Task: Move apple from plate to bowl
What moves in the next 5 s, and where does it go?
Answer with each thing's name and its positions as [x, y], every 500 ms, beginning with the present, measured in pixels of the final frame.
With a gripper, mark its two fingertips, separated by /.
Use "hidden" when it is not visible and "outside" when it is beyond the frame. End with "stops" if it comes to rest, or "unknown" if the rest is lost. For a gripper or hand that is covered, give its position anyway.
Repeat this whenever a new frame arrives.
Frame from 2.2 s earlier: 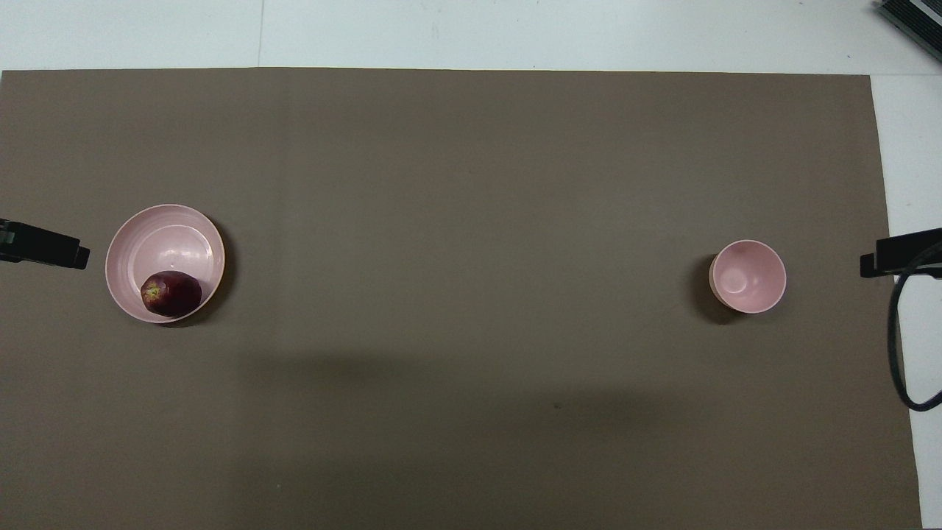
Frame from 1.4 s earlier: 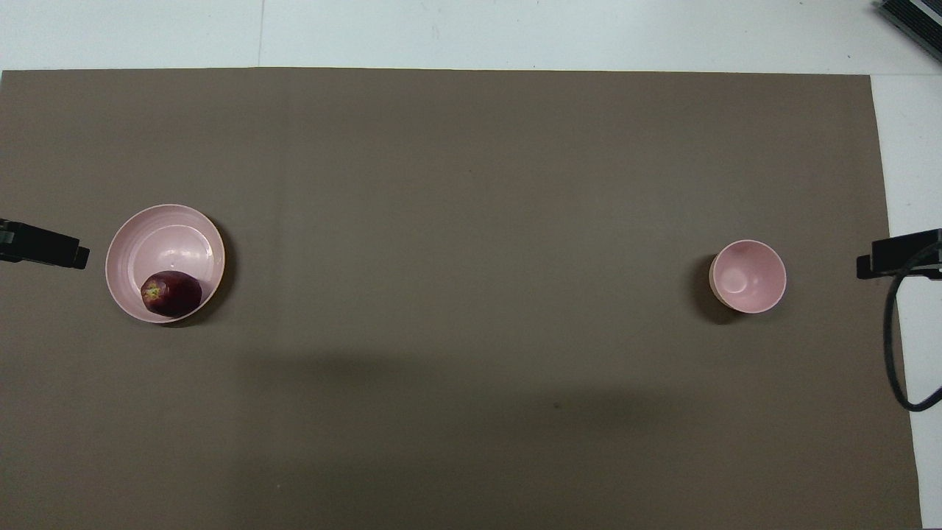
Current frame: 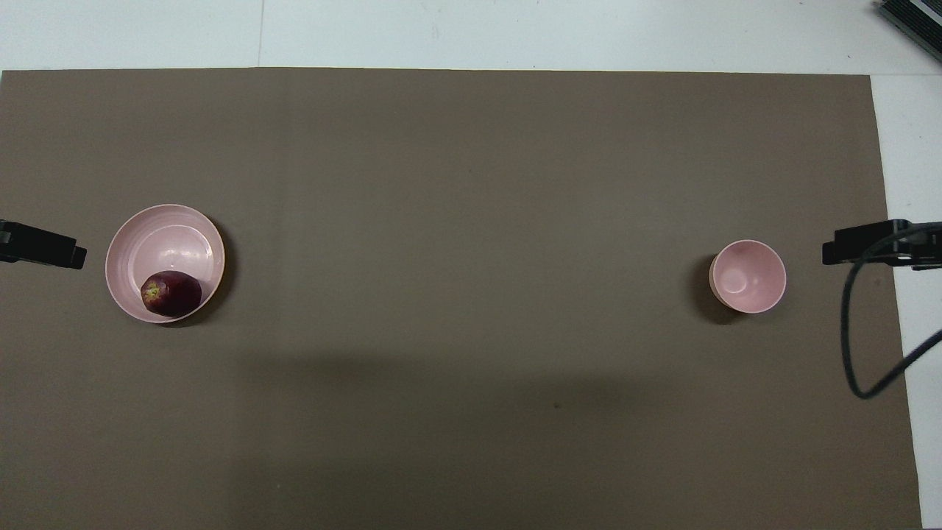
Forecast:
dark red apple: [171, 293] [171, 293] [171, 293] [171, 293] [171, 293] [171, 293] [165, 278] [185, 251] [289, 242] [380, 238] [432, 237]
robot's left gripper: [76, 255]/outside [104, 237]/[27, 227] [138, 247]/[73, 237] [183, 269]/[126, 262] [190, 280]/[136, 276] [184, 284]/[143, 282] [171, 268]/[133, 266] [192, 241]/[157, 243] [293, 227]/[267, 235] [385, 231]/[358, 238] [444, 227]/[412, 232]
robot's right gripper: [915, 261]/[830, 255] [851, 231]/[773, 229] [782, 218]/[711, 213] [725, 228]/[659, 215] [680, 251]/[617, 238] [670, 262]/[608, 248] [664, 266]/[603, 252] [632, 256]/[583, 218] [567, 231]/[546, 163] [482, 235]/[471, 168] [459, 252]/[453, 188]

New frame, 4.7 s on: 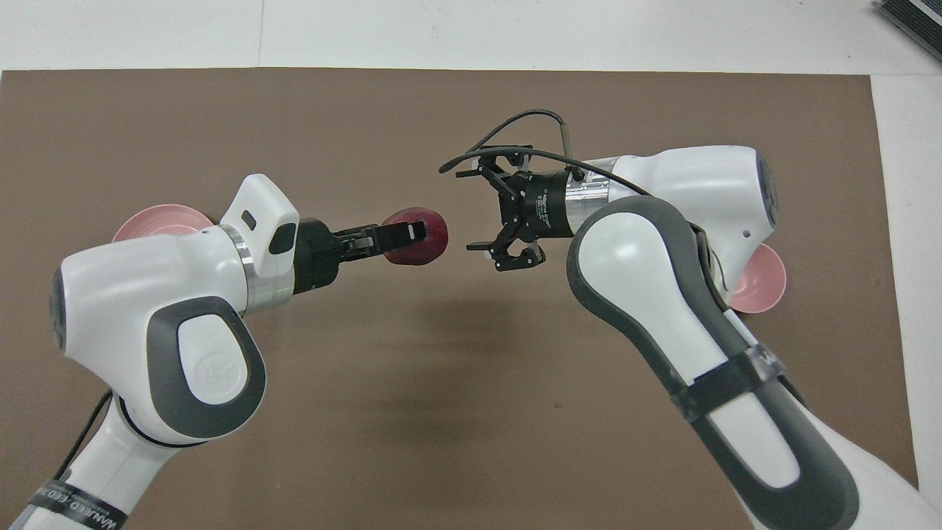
dark red apple: [414, 236] [443, 238] [444, 231] [447, 232] [446, 231] [451, 231] [494, 234] [595, 249] [705, 269] [760, 277] [749, 279]
robot's left gripper: [417, 225]/[388, 231] [449, 228]/[417, 232] [451, 221]/[419, 226] [453, 220]/[421, 227] [452, 219]/[420, 226] [460, 222]/[416, 233] [459, 222]/[413, 233] [402, 217]/[352, 221] [324, 229]/[265, 213] [246, 221]/[180, 202] [198, 215]/[121, 195]
robot's right gripper: [471, 242]/[461, 177] [459, 253]/[452, 188] [460, 259]/[451, 190] [459, 260]/[449, 192] [457, 255]/[449, 203] [458, 253]/[450, 205] [502, 249]/[489, 206] [619, 253]/[588, 228] [732, 268]/[690, 256] [792, 273]/[751, 263] [768, 278]/[730, 268]

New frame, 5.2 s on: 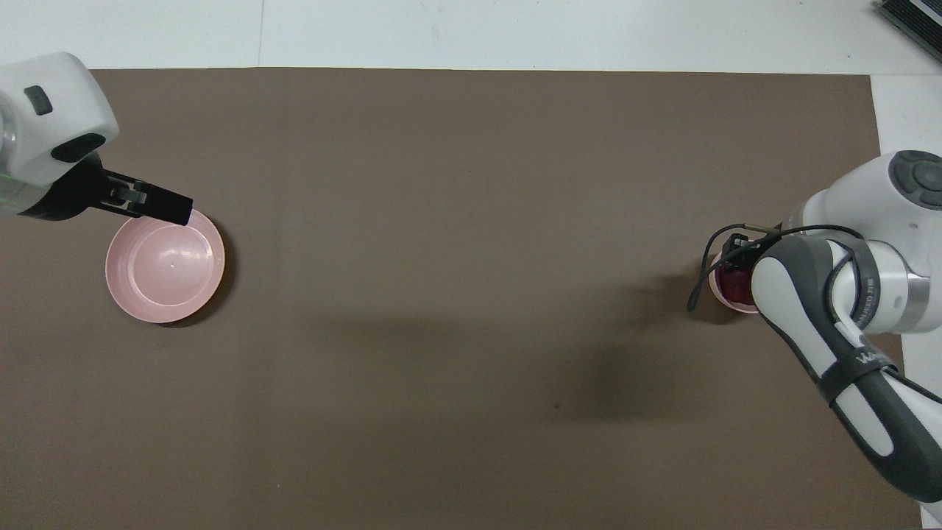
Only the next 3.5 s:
robot's left gripper: [184, 210]/[104, 191] [171, 208]/[90, 190] [163, 224]/[80, 206] [146, 238]/[60, 223] [142, 238]/[56, 224] [137, 259]/[50, 245] [109, 260]/[16, 247] [99, 261]/[6, 250]
robot's right gripper: [766, 275]/[728, 266] [775, 266]/[722, 253] [821, 225]/[751, 212] [923, 272]/[829, 261] outside/[866, 287] outside/[852, 291] stops

